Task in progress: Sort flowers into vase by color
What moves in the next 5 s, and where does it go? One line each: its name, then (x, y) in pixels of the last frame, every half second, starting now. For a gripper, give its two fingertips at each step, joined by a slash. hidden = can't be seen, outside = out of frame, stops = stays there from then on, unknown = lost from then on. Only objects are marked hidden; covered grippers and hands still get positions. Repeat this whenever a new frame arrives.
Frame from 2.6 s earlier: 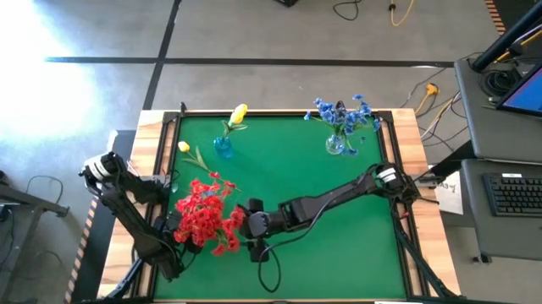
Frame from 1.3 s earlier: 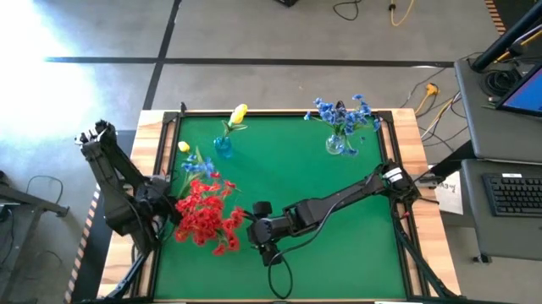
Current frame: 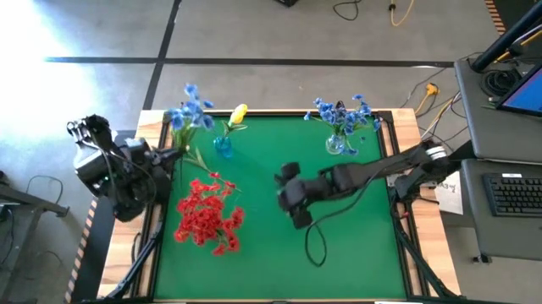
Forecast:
blue flower bunch: (188, 121) (207, 147) (235, 177) (249, 188) (260, 180) (266, 174) (270, 172) (304, 134) (335, 119) (347, 117) (355, 115)
robot's left gripper: (184, 150)/(184, 150) (185, 150)/(185, 150) (225, 185)/(225, 185) (239, 188)/(239, 188) (246, 184)/(246, 184) (255, 178)/(255, 178) (250, 169)/(252, 177) (230, 154)/(234, 171) (207, 151)/(208, 167) (186, 125)/(191, 140) (178, 119)/(183, 133)
robot's right gripper: (279, 207)/(276, 191) (274, 175)/(275, 157) (273, 184)/(274, 165) (269, 204)/(268, 184) (250, 192)/(251, 171) (245, 182)/(246, 167) (246, 174)/(246, 172) (284, 131)/(285, 130) (318, 117)/(318, 116) (335, 129)/(335, 129) (370, 106)/(371, 106)

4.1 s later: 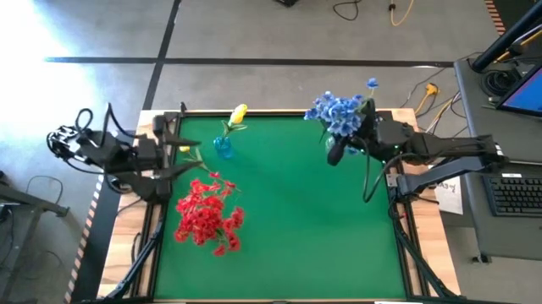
blue flower bunch: (340, 118) (348, 116) (356, 114) (364, 112) (362, 113) (361, 113) (358, 113) (355, 112) (351, 111) (347, 113) (344, 117)
robot's left gripper: (202, 146)/(203, 162) (183, 122)/(188, 137) (177, 119)/(182, 133) stops
robot's right gripper: (321, 118)/(321, 118) (340, 128)/(340, 128) (373, 104)/(373, 104) (358, 117)/(358, 116) (360, 114)/(360, 114) (352, 110)/(353, 110) (352, 115)/(352, 115) (350, 108)/(350, 108) (348, 108)/(348, 108) (345, 109)/(349, 108) (341, 110)/(351, 108)

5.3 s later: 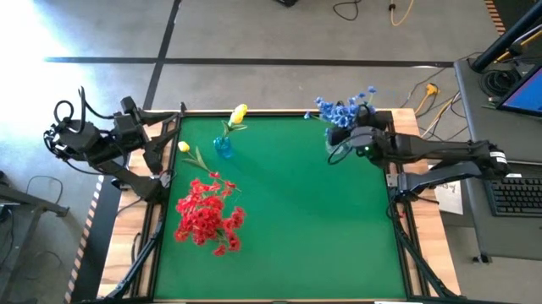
blue flower bunch: (343, 119) (341, 123) (341, 127) stops
robot's left gripper: (176, 116)/(182, 129) (176, 116)/(182, 129) (176, 116)/(182, 129) (176, 116)/(182, 129) (180, 118)/(185, 131) (196, 129)/(202, 142) (197, 121)/(204, 132) (195, 128)/(201, 138) (192, 133)/(198, 143) (198, 147)/(202, 158) (196, 152)/(199, 163)
robot's right gripper: (338, 114)/(351, 111) (340, 127)/(356, 122) (348, 123)/(363, 119) (342, 116)/(356, 110) (350, 114)/(366, 105) (351, 111)/(368, 100) (349, 106)/(366, 94) (330, 100)/(346, 86) (304, 102)/(319, 84) (289, 108)/(301, 89) (276, 141)/(282, 119)

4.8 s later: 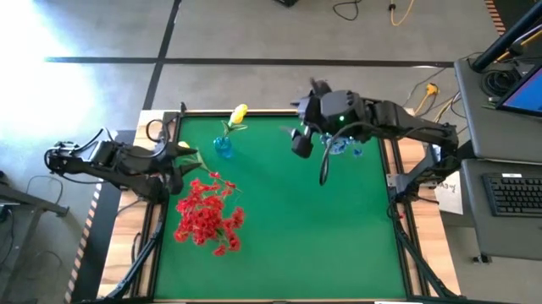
yellow tulip: (199, 163) (199, 163) (199, 163) (199, 163) (199, 163) (199, 163) (199, 163) (199, 163) (202, 166) (218, 175) (234, 184)
robot's right gripper: (282, 125)/(291, 104) (267, 160)/(271, 138) (257, 186)/(258, 164) (254, 196)/(255, 176) (252, 200)/(253, 181) (240, 201)/(244, 184) (233, 194)/(238, 179) (233, 194)/(237, 184) (239, 191)/(239, 191) (273, 201)/(273, 201) (299, 210)/(300, 206)

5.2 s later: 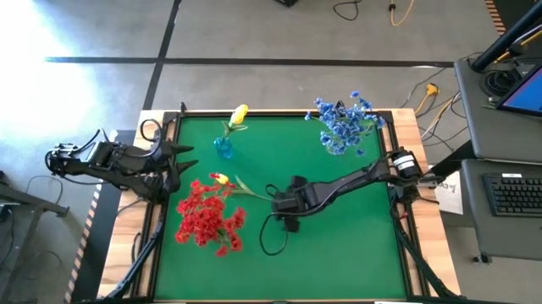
yellow tulip: (240, 187) (240, 187) (236, 187) (238, 177) (234, 161) (229, 144) (213, 136) (209, 135) (208, 134) (208, 134) (206, 129)
robot's left gripper: (195, 150)/(198, 161) (195, 150)/(198, 161) (195, 150)/(199, 161) (196, 149)/(199, 159) (197, 143)/(200, 155) (191, 129)/(196, 143) (203, 133)/(206, 151) (214, 132)/(217, 150) (220, 127)/(226, 147) (222, 129)/(225, 139) (221, 132)/(221, 133)
robot's right gripper: (288, 208)/(290, 199) (257, 203)/(260, 190) (244, 196)/(246, 190) (248, 183)/(248, 182) (258, 173)/(258, 172) (251, 153)/(251, 152) (231, 144)/(231, 143) (228, 141)/(228, 141) (228, 142)/(228, 141) (228, 141)/(228, 141) (227, 146)/(228, 137)

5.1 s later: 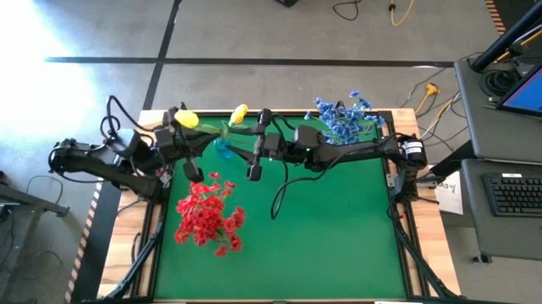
yellow tulip: (206, 127) (171, 104) (178, 109) (185, 114) (197, 99) (204, 95) (202, 94) (207, 98) (206, 103) (213, 112) (225, 121)
yellow tulip: (234, 121) (229, 111) stops
robot's left gripper: (218, 130)/(218, 131) (181, 103)/(181, 103) (188, 117)/(188, 118) (194, 117)/(194, 117) (202, 106)/(202, 106) (208, 100)/(208, 100) (206, 101)/(206, 101) (211, 106)/(211, 106) (210, 108)/(212, 110) (205, 107)/(213, 116) (194, 110)/(204, 121)
robot's right gripper: (227, 144)/(229, 132) (230, 145)/(233, 128) (232, 149)/(235, 132) (252, 148)/(255, 130) (271, 144)/(273, 126) (273, 146)/(274, 128) (274, 138)/(277, 121) stops

